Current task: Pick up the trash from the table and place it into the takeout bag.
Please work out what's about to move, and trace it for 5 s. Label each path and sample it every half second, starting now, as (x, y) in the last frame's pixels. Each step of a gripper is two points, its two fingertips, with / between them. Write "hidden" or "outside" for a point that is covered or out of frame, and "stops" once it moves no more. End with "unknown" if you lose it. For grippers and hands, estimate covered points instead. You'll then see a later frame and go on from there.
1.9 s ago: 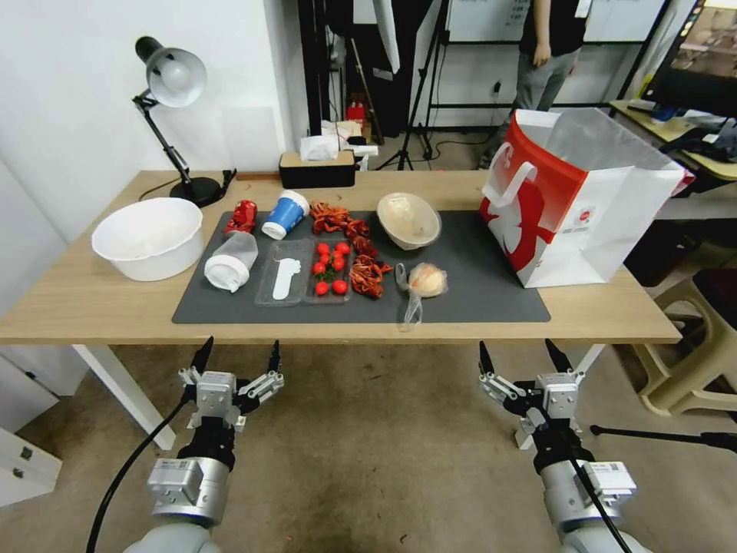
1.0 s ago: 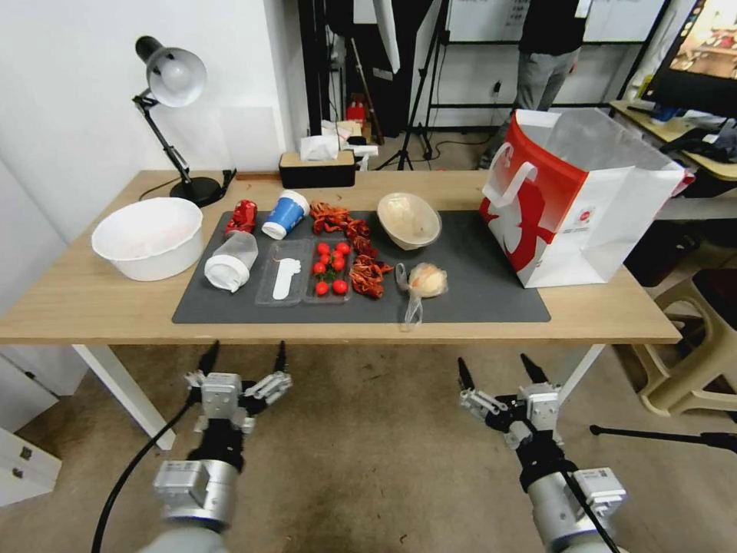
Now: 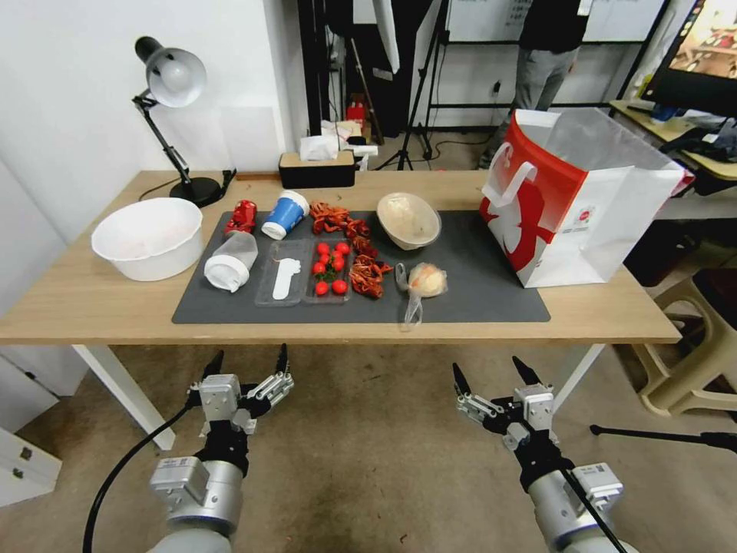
bun in clear plastic bag: (423, 286) (423, 286) (423, 286) (422, 285) (421, 284) (419, 282) (418, 280) (483, 173) (544, 118) (569, 116) hidden
robot's left gripper: (225, 353)/(285, 346) (219, 356)/(278, 349) (211, 356)/(271, 348) (207, 361)/(267, 350) (204, 362)/(264, 351) (205, 362)/(265, 350) (201, 362)/(261, 349) (198, 364)/(259, 350) (182, 362)/(245, 345) stops
robot's right gripper: (513, 358)/(455, 365) (503, 339)/(448, 347) (483, 265)/(437, 272) (448, 257)/(406, 267) (445, 264)/(404, 274) (441, 270)/(407, 278) (427, 277)/(416, 279) (424, 272)/(421, 272) (517, 127)/(512, 128) (584, 108)/(565, 112) (610, 109)/(555, 118)

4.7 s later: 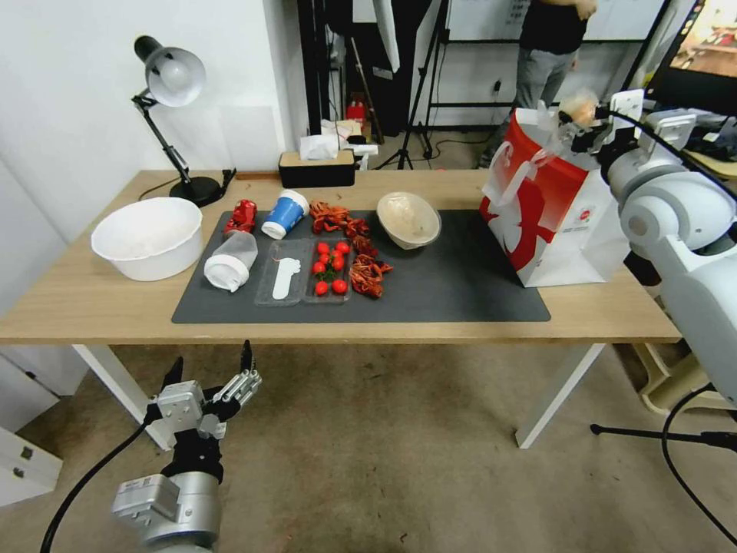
robot's left gripper: (184, 359)/(248, 343) (182, 357)/(246, 341) (182, 355)/(247, 339) (182, 354)/(246, 337) (188, 355)/(251, 338) (195, 358)/(257, 340) (200, 360)/(262, 343) (200, 360)/(262, 344) (199, 360)/(261, 344) (195, 362)/(258, 345) (189, 365)/(252, 347)
robot's right gripper: (598, 105)/(564, 110) (609, 109)/(546, 118) (583, 100)/(523, 106) (542, 129)/(486, 136) (516, 260)/(462, 263) (509, 326)/(454, 328) (512, 349)/(456, 348) (509, 346)/(454, 347) (492, 302)/(448, 296) (478, 271)/(443, 255) (445, 249)/(418, 219)

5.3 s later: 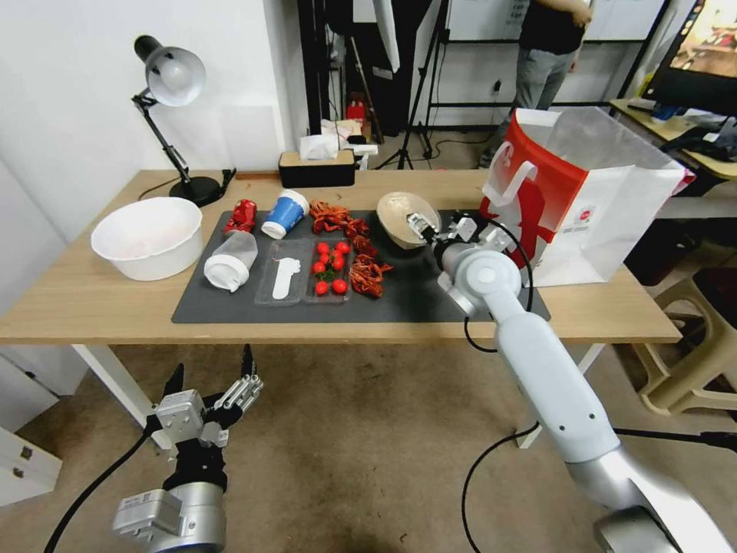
beige paper bowl: (409, 220) (409, 220) (408, 220) (410, 204) (459, 126) (585, 59) hidden hidden hidden hidden hidden
robot's right gripper: (434, 246)/(408, 215) (427, 251)/(406, 223) (421, 245)/(413, 234) (423, 232)/(423, 232) (469, 154)/(468, 154) (609, 84)/(608, 84) (638, 109)/(613, 108) (638, 106)/(572, 105) (576, 123)/(517, 117) (535, 203)/(485, 205) (524, 298)/(474, 306)

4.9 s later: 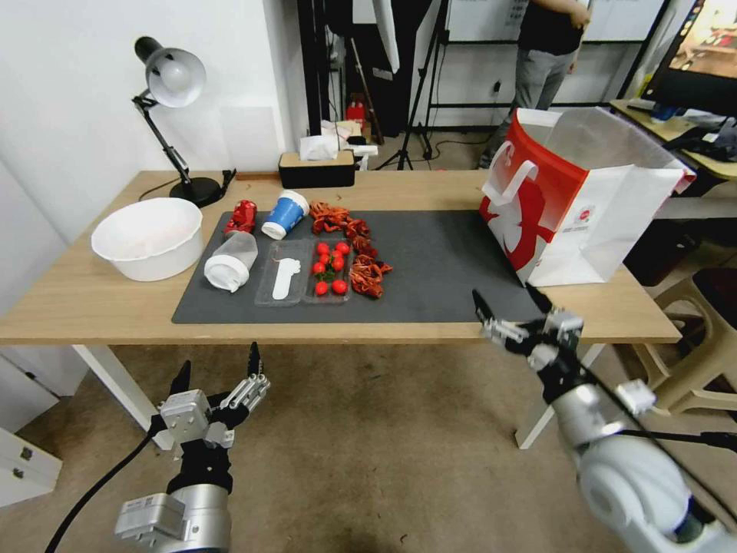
clear plastic cup with white lid: (231, 260) (231, 260) (231, 260) (231, 260) (231, 260) (231, 260) (231, 260) (231, 260) (231, 260) (242, 249) (297, 191)
robot's left gripper: (191, 363)/(255, 345) (181, 358)/(244, 340) (144, 316)/(208, 305) (156, 287)/(216, 284) (178, 266)/(229, 264) (209, 248)/(254, 248) (210, 249)/(254, 247) (210, 260)/(254, 256) (210, 267)/(253, 263) (213, 270)/(249, 267) (217, 242)/(253, 239)
robot's right gripper: (526, 276)/(476, 285) (514, 336)/(464, 344) (501, 331)/(452, 340) (500, 329)/(450, 338) (503, 335)/(453, 345) stops

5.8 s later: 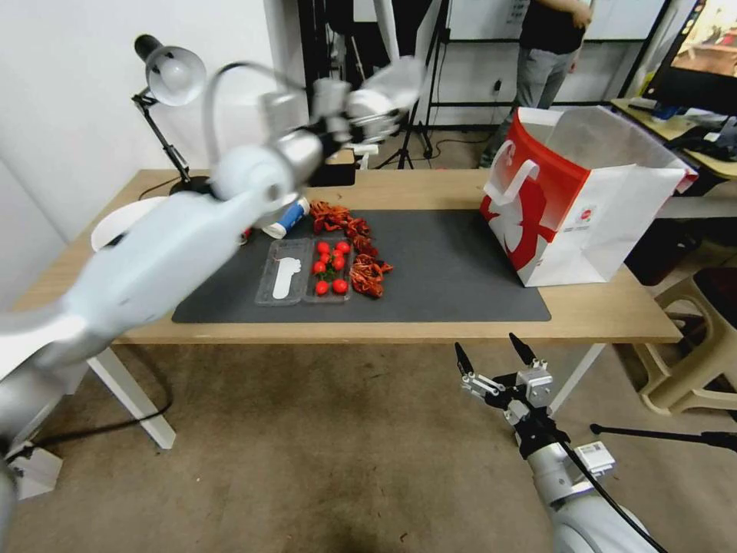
clear plastic cup with white lid: (383, 98) (547, 84) (592, 104) (598, 115) hidden hidden hidden hidden hidden hidden hidden
robot's left gripper: (368, 100)/(406, 107) (521, 84)/(563, 100) (564, 100)/(602, 126) (565, 105)/(604, 136) (549, 93)/(597, 126) (517, 104)/(563, 133) (381, 156)/(427, 174) (285, 225)/(331, 231) (218, 277)/(271, 277) (193, 328)/(251, 325) (204, 345)/(261, 343)
robot's right gripper: (509, 335)/(458, 345) (511, 343)/(459, 352) (511, 349)/(458, 358) (514, 351)/(461, 360) (512, 352)/(459, 361) (511, 351)/(458, 360) (508, 351)/(456, 360) (504, 351)/(452, 361) stops

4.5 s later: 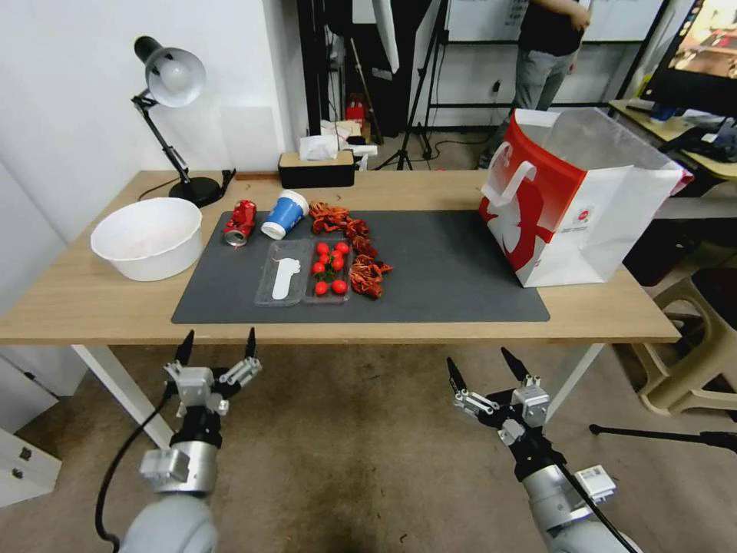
blue and white paper cup: (286, 214) (286, 214) (286, 214) (286, 214) (286, 214) (286, 214) (286, 214) (286, 213) (337, 177) (388, 142) (430, 113)
robot's left gripper: (193, 328)/(251, 325) (204, 345)/(261, 343) (207, 308)/(262, 310) (248, 203)/(294, 209) (271, 185)/(312, 194) (274, 193)/(311, 205) (270, 198)/(306, 210) (266, 204)/(301, 216) (276, 215)/(299, 221) (293, 197)/(299, 198) (452, 105)/(454, 105)

